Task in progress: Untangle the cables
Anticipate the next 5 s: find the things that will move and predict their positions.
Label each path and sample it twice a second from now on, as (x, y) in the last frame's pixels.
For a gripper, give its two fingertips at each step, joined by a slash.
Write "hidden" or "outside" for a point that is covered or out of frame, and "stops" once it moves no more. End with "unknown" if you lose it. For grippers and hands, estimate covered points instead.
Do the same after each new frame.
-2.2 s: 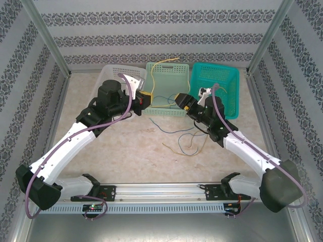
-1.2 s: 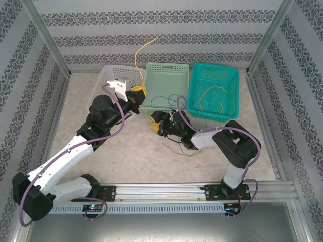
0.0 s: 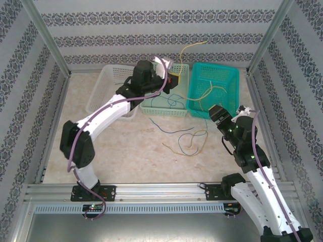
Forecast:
yellow cable: (192, 77) (202, 78) (204, 96) stops
blue cable: (192, 140) (192, 140) (193, 139) (189, 127) (184, 115) (180, 103) (174, 84) (171, 88) (168, 91) (170, 90) (171, 90)
robot's left gripper: (179, 77)/(180, 78) (195, 73)/(195, 74) (192, 85)/(197, 86) (188, 81)/(200, 84) (175, 81)/(187, 84) (149, 92)/(162, 92) (136, 93)/(150, 92) (132, 96)/(146, 95) (131, 102)/(145, 101) (131, 104)/(145, 103) (132, 106)/(145, 105)
robot's right gripper: (212, 107)/(219, 116) (212, 120)/(221, 129) (210, 129)/(219, 137) (204, 124)/(215, 131) (201, 123)/(201, 123) (194, 100)/(195, 100) (189, 68)/(189, 68) (179, 69)/(180, 70) (164, 77)/(175, 81) (169, 75)/(184, 77) (185, 130)/(198, 133)

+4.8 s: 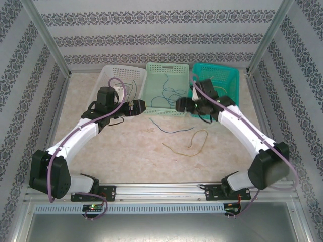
yellow cable: (191, 145) (191, 145) (191, 145) (191, 145) (190, 145) (185, 138) (182, 138) (182, 140) (183, 142) (183, 130) (179, 111)
robot's left gripper: (132, 106)/(145, 105) (132, 106)/(145, 105) (152, 130)/(163, 141) (162, 143)/(166, 159) (169, 143)/(171, 157) (172, 153)/(172, 153) (174, 146)/(174, 146) (173, 148)/(173, 149) (172, 151)/(172, 151) (175, 141)/(175, 142) (175, 116)/(175, 117)
robot's right gripper: (178, 106)/(192, 108) (188, 138)/(200, 140) (187, 146)/(201, 145) (205, 136)/(216, 141) (204, 135)/(216, 141) (207, 133)/(219, 139) (206, 133)/(217, 139) (200, 128)/(211, 131) (196, 125)/(209, 125) (204, 118)/(216, 124) (206, 123)/(215, 130)

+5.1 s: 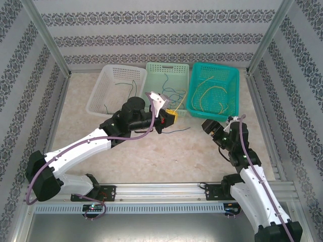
yellow cable: (178, 107) (186, 104) (189, 106) (188, 104) (184, 103) (183, 102) (189, 103) (191, 106) (192, 115) (192, 112) (208, 100)
robot's left gripper: (177, 115)/(178, 115) (183, 115)/(183, 115) (185, 117)/(185, 118) (186, 118)/(186, 119) (186, 115)/(186, 115) (174, 104)/(175, 104) (171, 104)/(171, 105) (163, 118)/(163, 118) (153, 128)/(153, 128) (155, 125)/(155, 126) (148, 116)/(157, 122)
robot's right gripper: (204, 123)/(212, 131) (197, 110)/(200, 121) (189, 100)/(191, 111) (181, 94)/(182, 103) (179, 104)/(179, 105) (187, 112)/(188, 112) (208, 114)/(209, 113) (218, 115)/(219, 115) (222, 111)/(223, 111) (216, 110)/(217, 109) (221, 96)/(222, 96)

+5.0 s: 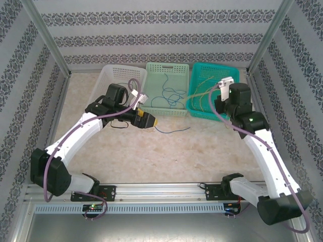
yellow cable: (208, 100) (208, 92) (214, 85) (213, 92) (212, 98) (211, 100) (211, 98) (211, 98) (212, 99) stops
robot's right gripper: (221, 96)/(222, 96) (224, 91)/(225, 91) (225, 91)/(225, 92) (225, 97)/(225, 98) (225, 104)/(226, 107) (227, 103)/(227, 104) (225, 97)/(229, 105) (220, 95)/(225, 103) (197, 119)/(205, 124) (189, 132)/(197, 135) (184, 129)/(192, 133)

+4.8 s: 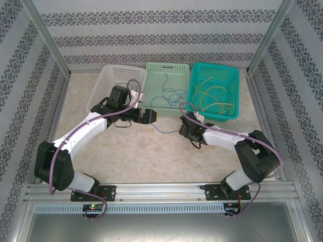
blue cable: (168, 129) (168, 129) (168, 129) (168, 129) (168, 129) (168, 129) (169, 133) (166, 129) (164, 116) (167, 101) (169, 99)
robot's left gripper: (145, 116)/(157, 118) (145, 116)/(157, 118) (145, 116)/(157, 118) (149, 127)/(161, 135) (155, 130)/(165, 141) (154, 131)/(164, 143) (154, 133)/(164, 144) (148, 124)/(160, 136) (131, 110)/(147, 118) (128, 111)/(145, 118) (128, 111)/(144, 118)
robot's right gripper: (184, 130)/(192, 133) (186, 130)/(191, 132) (190, 131)/(190, 131) (183, 127)/(191, 132) (185, 126)/(193, 132) (184, 125)/(191, 130) (188, 126)/(188, 126) (182, 130)/(183, 130) (184, 92)/(185, 92) (180, 83)/(181, 83) (179, 83)/(179, 83)

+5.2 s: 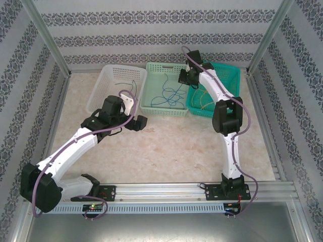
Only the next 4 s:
robot's left gripper: (129, 112)/(145, 119) (129, 111)/(145, 118) (121, 109)/(139, 112) (107, 106)/(125, 105) (92, 111)/(110, 108) (87, 114)/(106, 110) (88, 110)/(106, 108) (93, 105)/(110, 104) (94, 104)/(111, 104)
robot's right gripper: (182, 81)/(183, 81) (168, 82)/(182, 85) (179, 77)/(196, 78) (207, 108)/(226, 109) (207, 102)/(225, 102) (210, 109)/(228, 109) (210, 104)/(228, 105) stops

